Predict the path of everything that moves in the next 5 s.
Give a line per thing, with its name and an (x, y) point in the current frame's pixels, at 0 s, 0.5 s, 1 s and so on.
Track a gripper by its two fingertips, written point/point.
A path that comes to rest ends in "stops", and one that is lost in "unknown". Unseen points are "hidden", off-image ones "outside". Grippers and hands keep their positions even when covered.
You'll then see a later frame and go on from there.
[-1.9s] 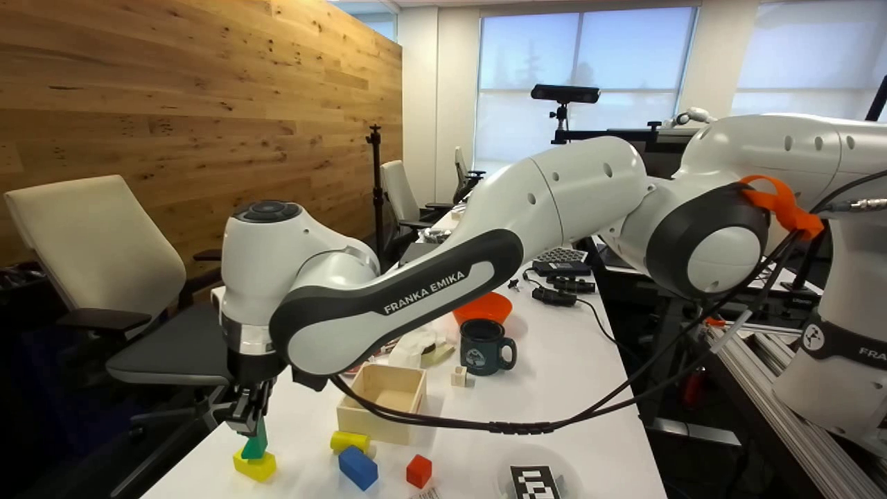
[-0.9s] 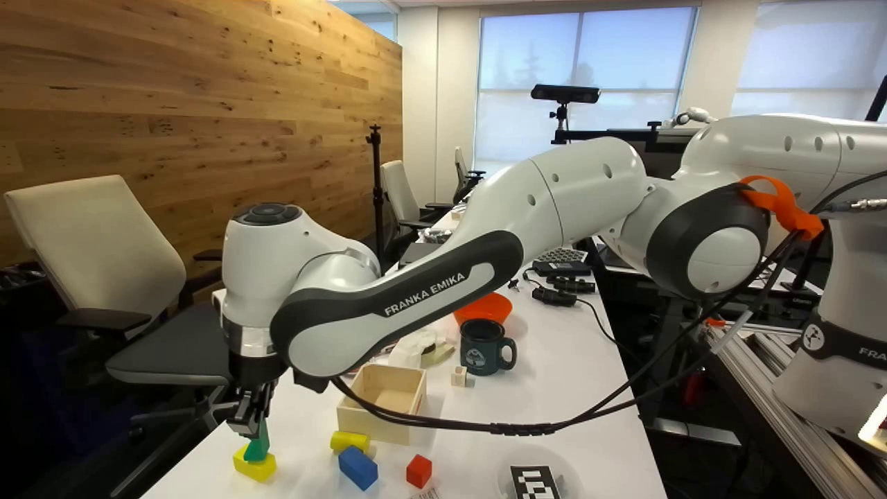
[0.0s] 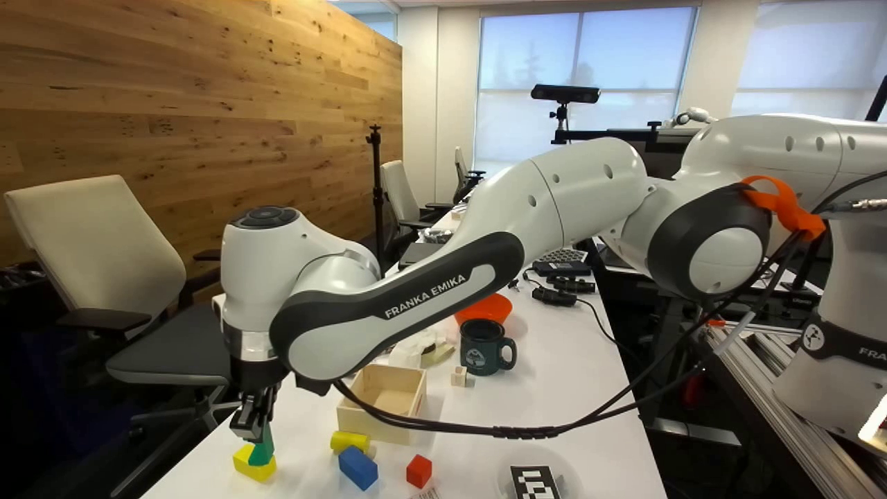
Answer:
gripper: (265, 418)/(257, 436) (265, 419)/(256, 439) (271, 405)/(251, 450) (271, 397)/(247, 447) (265, 404)/(232, 456) (263, 412)/(222, 464) (263, 412)/(223, 465) (271, 393)/(231, 439) (280, 378)/(240, 419) stops

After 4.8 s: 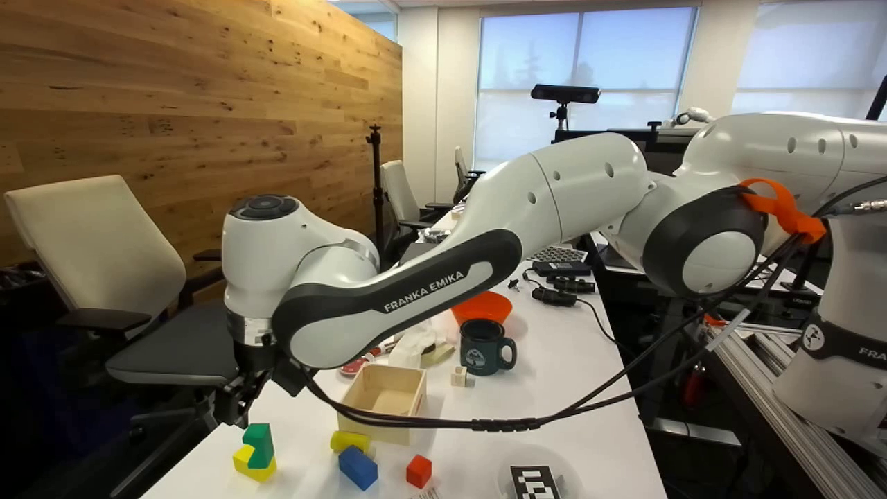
gripper: (283, 380)/(243, 421) (273, 378)/(232, 419) (250, 364)/(205, 402) (250, 365)/(205, 403) (250, 365)/(205, 403) (250, 365)/(205, 403) (242, 351)/(196, 385) (244, 316)/(204, 344) (273, 315)/(247, 344) (297, 312)/(279, 340) (298, 311)/(281, 339)

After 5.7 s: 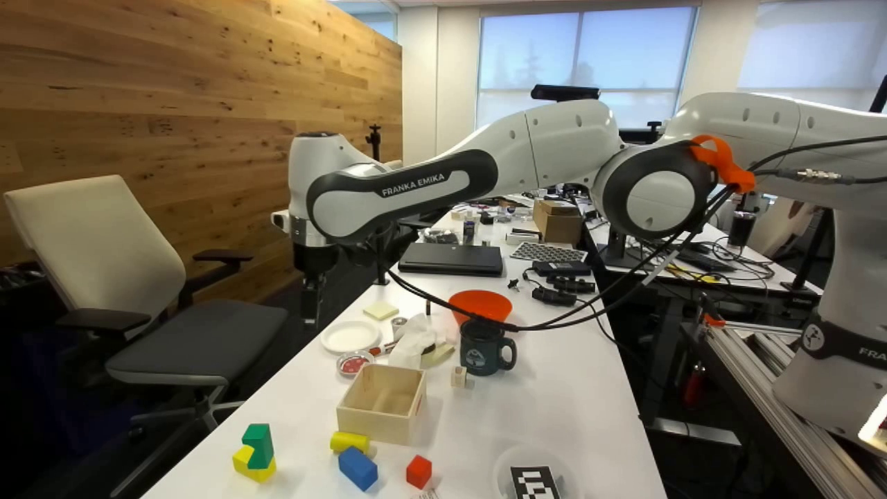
gripper: (317, 303)/(311, 329) (319, 307)/(319, 333) (312, 273)/(312, 296) (335, 215)/(347, 226) (340, 204)/(357, 214) (342, 200)/(360, 210) (353, 174)/(380, 182) (360, 169)/(398, 173) (364, 162)/(404, 165) (363, 162)/(404, 166) (348, 154)/(382, 157)

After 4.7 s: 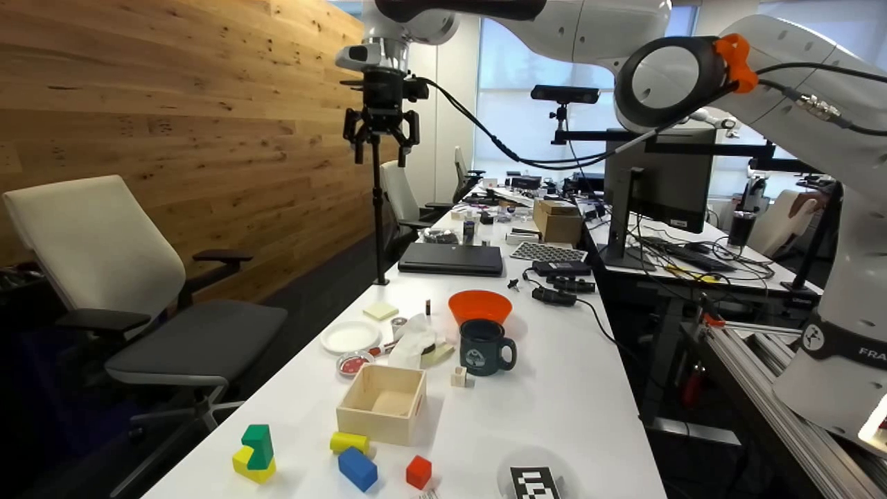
gripper: (362, 164)/(401, 167) (342, 146)/(373, 148) (347, 139)/(361, 137) (350, 141)/(359, 138) (360, 146)/(362, 141) (386, 156)/(396, 148) (391, 161)/(405, 150) (386, 163)/(396, 154) (381, 186)/(395, 179) (384, 221)/(403, 215) (383, 220)/(402, 214)

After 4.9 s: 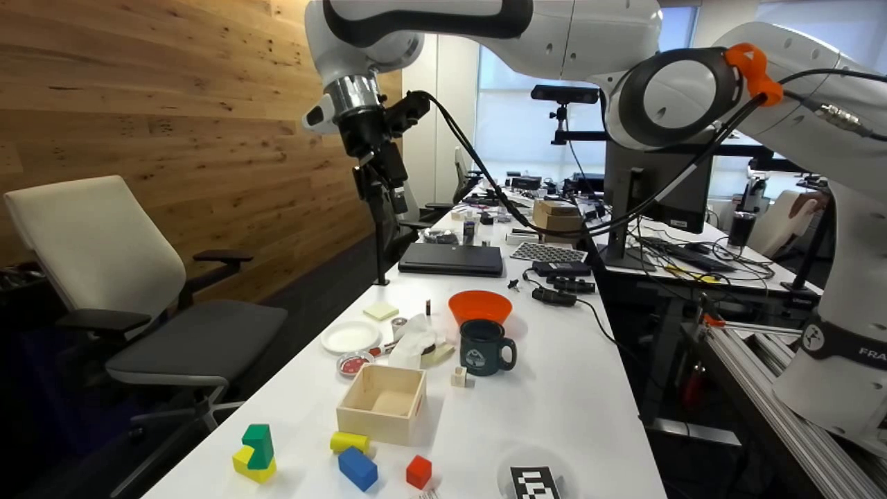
gripper: (383, 220)/(402, 214) (383, 220)/(402, 214) (377, 223)/(396, 218) (345, 255)/(363, 257) (356, 305)/(377, 311) (358, 315)/(379, 323) (320, 351)/(328, 369) (313, 411)/(312, 441) (336, 423)/(337, 453) (338, 428)/(340, 458) (355, 459)/(358, 494)

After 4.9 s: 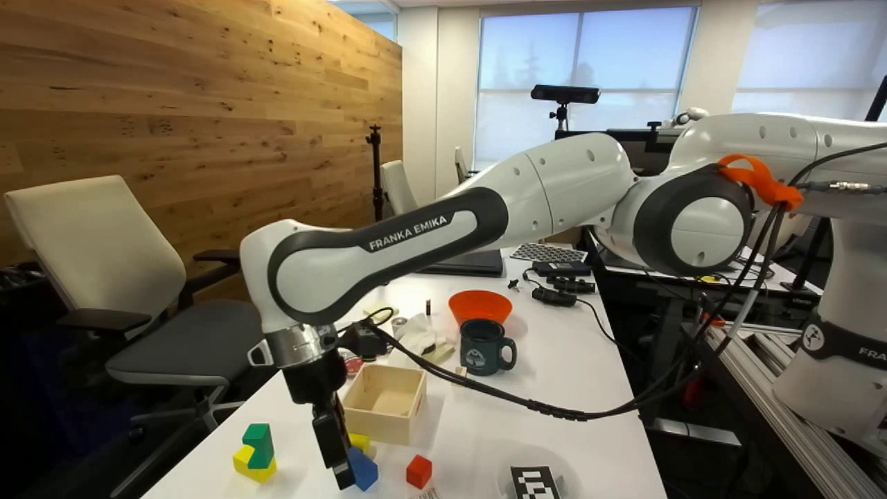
blue block: (358, 467) (369, 471) (371, 466) (376, 463) (380, 461) stops
gripper: (347, 447)/(349, 480) (369, 478)/outside (351, 483)/outside (348, 493)/outside (344, 496)/outside outside outside outside (303, 490)/outside (340, 465)/outside (400, 475)/outside

